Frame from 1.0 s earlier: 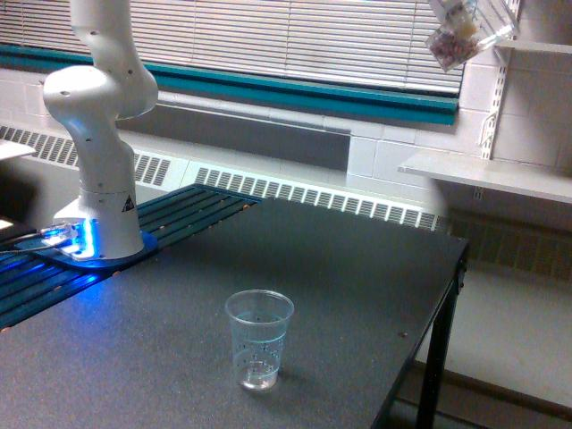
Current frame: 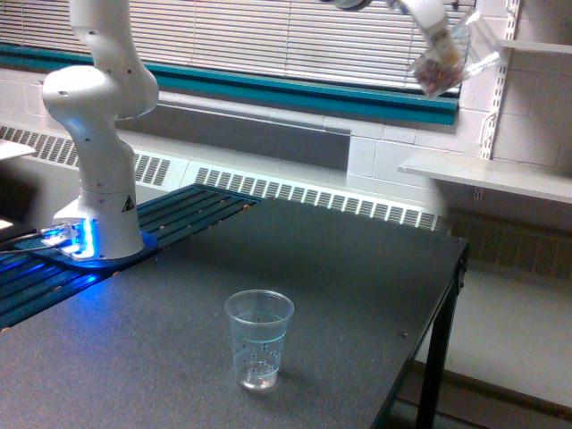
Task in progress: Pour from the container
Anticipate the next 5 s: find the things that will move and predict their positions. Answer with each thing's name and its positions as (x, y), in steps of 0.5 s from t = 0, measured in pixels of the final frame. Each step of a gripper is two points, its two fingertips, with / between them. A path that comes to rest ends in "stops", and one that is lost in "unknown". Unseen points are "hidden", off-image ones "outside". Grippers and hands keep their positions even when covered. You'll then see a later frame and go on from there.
clear plastic container: (456, 56) (408, 100) (346, 147) (287, 185) (257, 204) (237, 221) (216, 231) (205, 240) (200, 247) stops
red and white candies: (436, 76) (387, 118) (325, 164) (267, 198) (239, 217) (220, 233) (198, 242) (189, 249) stops
gripper: (455, 65)/(455, 65) (406, 109)/(407, 109) (344, 157)/(345, 157) (286, 194)/(288, 193) (252, 213)/(254, 213) (239, 228)/(241, 228) (214, 236)/(217, 236) (203, 243)/(206, 243) (197, 250)/(200, 250) (198, 252)/(201, 252) (199, 245)/(202, 246)

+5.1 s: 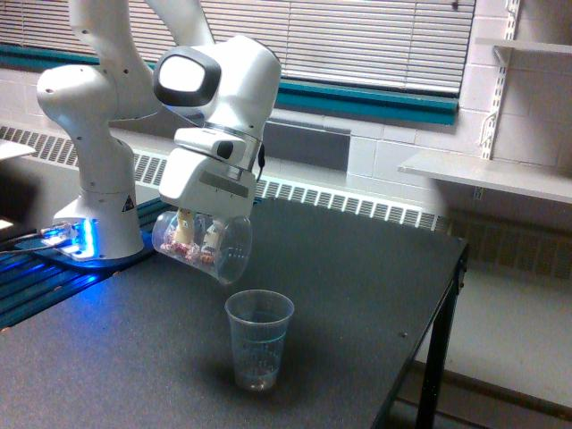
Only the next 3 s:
red and white candies: (189, 251) (193, 252) (198, 253) (202, 254) (228, 299) (255, 345) (271, 372)
clear cup with blue pattern: (259, 339) (259, 339) (259, 339) (259, 339) (264, 340) (270, 342) (273, 343)

